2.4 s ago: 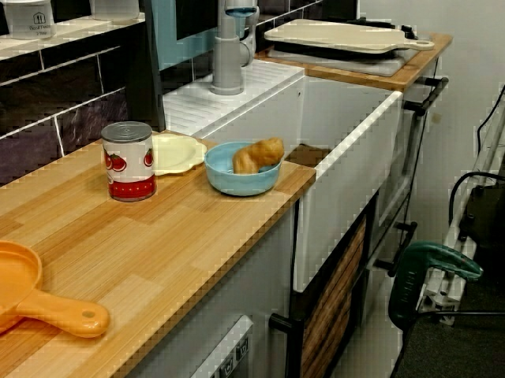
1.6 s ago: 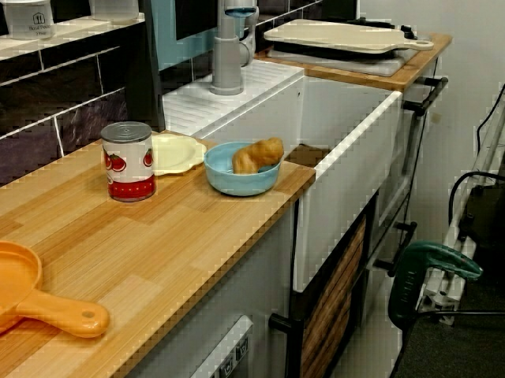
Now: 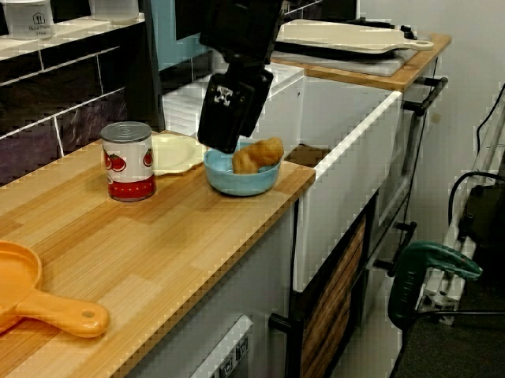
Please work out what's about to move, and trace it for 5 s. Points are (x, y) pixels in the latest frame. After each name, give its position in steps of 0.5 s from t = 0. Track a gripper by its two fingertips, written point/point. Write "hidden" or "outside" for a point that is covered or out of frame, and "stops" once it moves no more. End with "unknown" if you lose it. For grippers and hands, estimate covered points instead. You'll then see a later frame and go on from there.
black robot gripper: (215, 150)/(237, 133) (215, 151)/(237, 134) (215, 153)/(238, 135) (215, 155)/(239, 135) (197, 178)/(221, 156) (175, 207)/(199, 181) (176, 216)/(201, 190) (184, 220)/(210, 194) (184, 218)/(204, 197) (181, 213)/(194, 198) (205, 191)/(213, 178)

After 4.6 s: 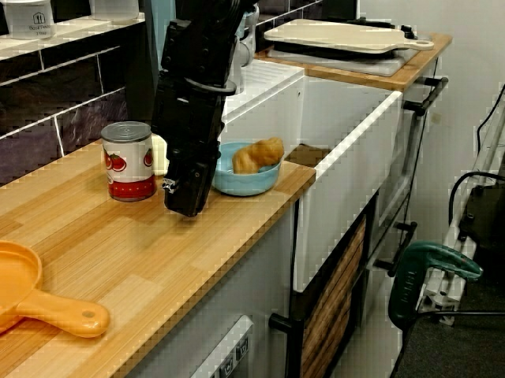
black robot gripper: (181, 213)/(192, 198) (211, 186)/(218, 173) (220, 166)/(226, 155) (196, 159)/(204, 149) (185, 166)/(194, 155) (193, 193)/(201, 180) (197, 206)/(204, 192) (196, 197)/(203, 184) (194, 187)/(201, 176) (198, 194)/(205, 182) (202, 201)/(209, 188)

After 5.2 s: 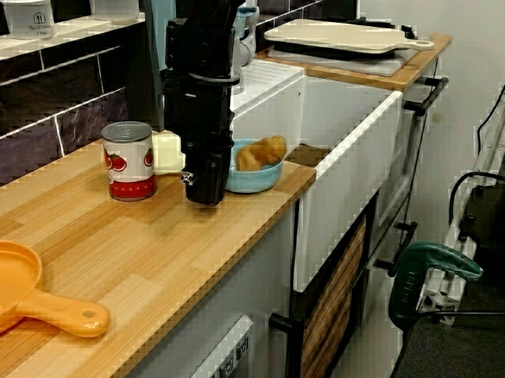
light blue bowl: (245, 166) (255, 152) (261, 144) hidden hidden hidden hidden hidden hidden hidden hidden
toy fried chicken piece: (260, 154) (269, 140) (275, 132) hidden hidden hidden hidden hidden hidden hidden hidden
black robot gripper: (204, 204)/(211, 191) (231, 190)/(236, 177) (242, 177)/(246, 165) (229, 166)/(234, 156) (215, 156)/(222, 146) (185, 162)/(203, 144) (154, 167)/(184, 141) (139, 172)/(175, 141) (135, 178)/(171, 145) (131, 183)/(167, 148) (124, 194)/(156, 159)

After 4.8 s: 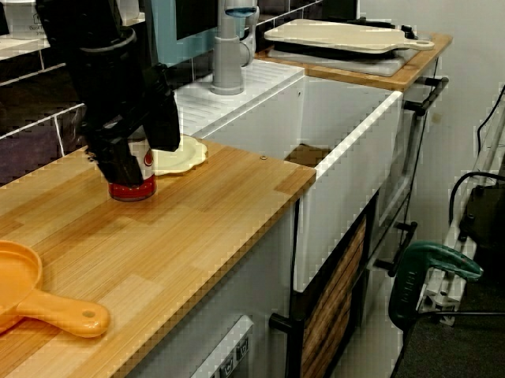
tomato can: (129, 161) (128, 159) (126, 158) (124, 158) (122, 158) (120, 158) (161, 152) (205, 145) (217, 144) (225, 144) (231, 143)
pale yellow scalloped plate: (163, 154) (163, 154) (163, 154) (163, 154) (163, 154) (163, 154) (173, 148) (183, 142) stops
black robot gripper: (129, 186)/(165, 150) (116, 206)/(144, 173) (103, 226)/(122, 195) (84, 222)/(103, 192) (65, 218)/(83, 188) (46, 214)/(63, 185) (106, 202)/(115, 175) (172, 190)/(173, 165) (183, 186)/(184, 161) (183, 185)/(187, 160) (175, 186)/(184, 159)

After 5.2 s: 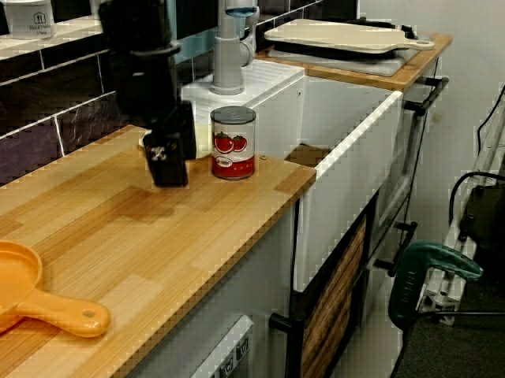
tomato can: (233, 143) (233, 143) (233, 143) (233, 143) (233, 143) (270, 155) (295, 158) (302, 147) stops
black robot gripper: (171, 186)/(182, 159) (148, 198)/(175, 172) (125, 211)/(167, 184) (152, 191)/(194, 165) (166, 180)/(207, 155) (217, 168)/(253, 149) (229, 160)/(262, 143) (186, 159)/(217, 137) (179, 157)/(207, 134) (181, 154)/(204, 133) (183, 151)/(202, 132)

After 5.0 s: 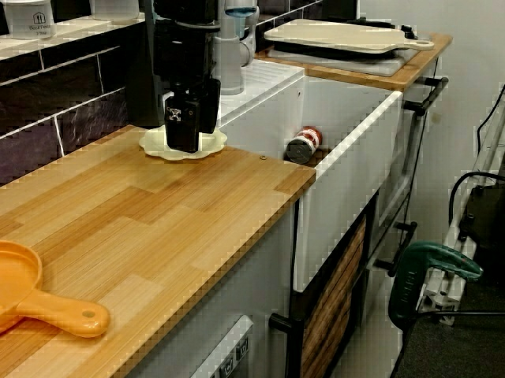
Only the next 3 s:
black robot gripper: (183, 151)/(202, 132) (183, 145)/(201, 128) (181, 146)/(196, 129) (170, 152)/(185, 136) (168, 156)/(182, 140) (168, 160)/(182, 144) (169, 164)/(182, 148)

